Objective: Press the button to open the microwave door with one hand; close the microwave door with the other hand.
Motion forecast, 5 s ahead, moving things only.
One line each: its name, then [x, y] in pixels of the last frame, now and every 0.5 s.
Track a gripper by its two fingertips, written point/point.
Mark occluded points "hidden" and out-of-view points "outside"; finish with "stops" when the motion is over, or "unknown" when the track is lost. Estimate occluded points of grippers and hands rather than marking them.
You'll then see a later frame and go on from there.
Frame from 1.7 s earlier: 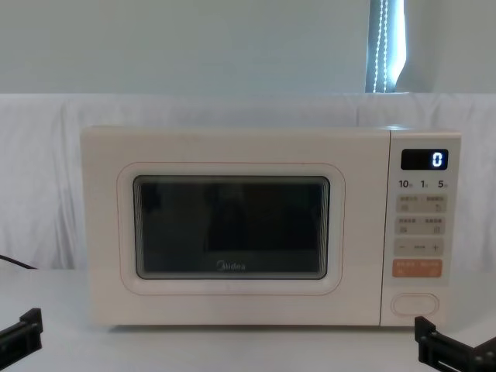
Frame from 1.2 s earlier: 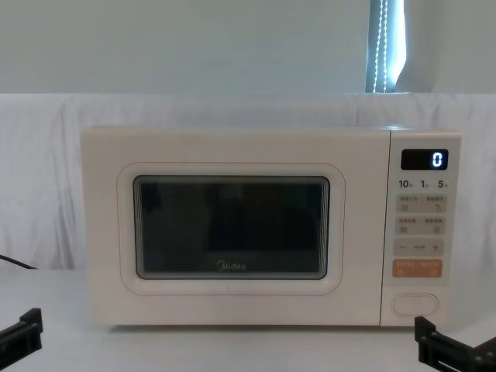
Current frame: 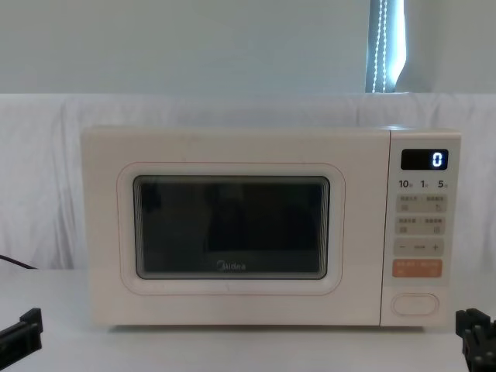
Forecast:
right gripper: [461, 321]/[471, 319] [462, 321]/[471, 320] [461, 321]/[469, 320] [458, 320]/[465, 320] [454, 320]/[462, 320] [436, 315]/[444, 315] [422, 308]/[429, 308] [420, 308]/[427, 308] [421, 310]/[428, 310] [421, 309]/[428, 309] [422, 305]/[429, 305]

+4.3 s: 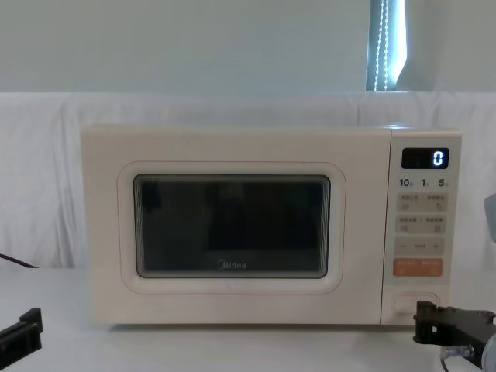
cream microwave door with window: [234, 227] [234, 227] [234, 227] [234, 227] [232, 227] [232, 231] [236, 250] [187, 260] [153, 262] [146, 262] [146, 262]
right gripper: [421, 311]/[428, 311] [422, 306]/[429, 306] [422, 303]/[429, 303] [418, 304]/[425, 304] [415, 302]/[423, 302] [413, 301]/[420, 301] [411, 301]/[419, 301] [416, 307]/[423, 307] [423, 317]/[431, 317] [429, 323]/[437, 323] [434, 328]/[442, 328]

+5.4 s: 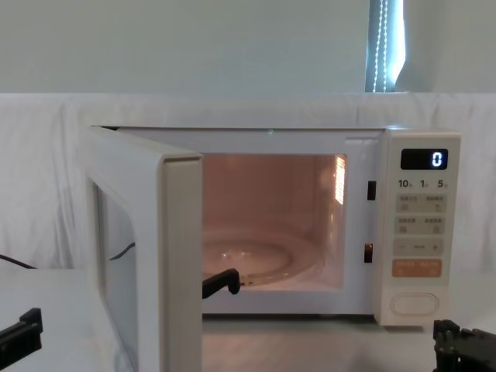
cream microwave door with window: [146, 262] [146, 262] [146, 262] [146, 262] [146, 262] [146, 262] [146, 262] [146, 262] [146, 262] [146, 262] [157, 262]
left gripper: [36, 320]/[0, 327] [36, 320]/[0, 327] [36, 320]/[0, 327] [36, 320]/[0, 327] [36, 320]/[0, 327] [30, 319]/[0, 325] [11, 320]/[0, 322] outside outside [40, 198]/[33, 199] [89, 170]/[82, 172]
right gripper: [438, 331]/[446, 331] [421, 330]/[458, 328] [407, 331]/[472, 327] stops

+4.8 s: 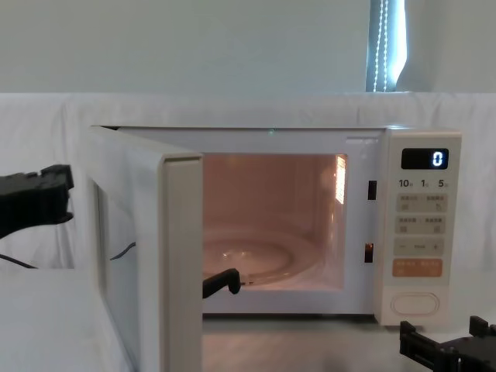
cream microwave door with window: [146, 262] [174, 262] [211, 259] [227, 252] [235, 246] [237, 240] [238, 235] [237, 231] stops
left gripper: [69, 177]/[62, 178] [120, 160]/[113, 162] [169, 155]/[162, 157] [201, 158]/[194, 159] [223, 157]/[215, 157] [239, 152]/[231, 153] [252, 149]/[244, 150] [261, 151]/[253, 152] stops

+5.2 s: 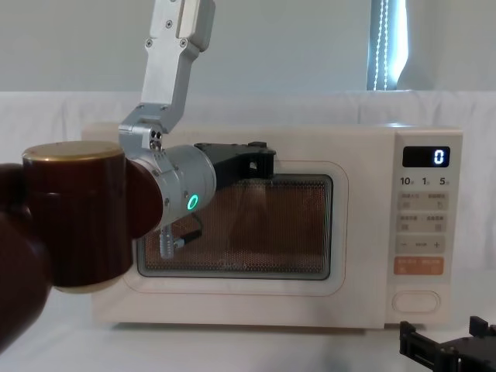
left gripper: [264, 151]/[257, 152] [265, 151]/[257, 152] [265, 151]/[257, 152] [264, 153]/[256, 154] [254, 155]/[246, 155] [222, 170]/[215, 170] [171, 209]/[164, 210] [125, 251]/[117, 252] [96, 283]/[89, 285] [90, 290]/[82, 292] [91, 291]/[82, 292]

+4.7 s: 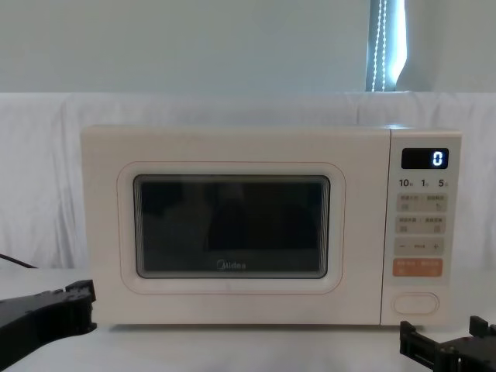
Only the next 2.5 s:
left gripper: [90, 291]/[82, 292] [92, 291]/[82, 292] [112, 288]/[71, 291] [119, 287]/[64, 292] [125, 286]/[57, 293] [131, 285]/[51, 294]

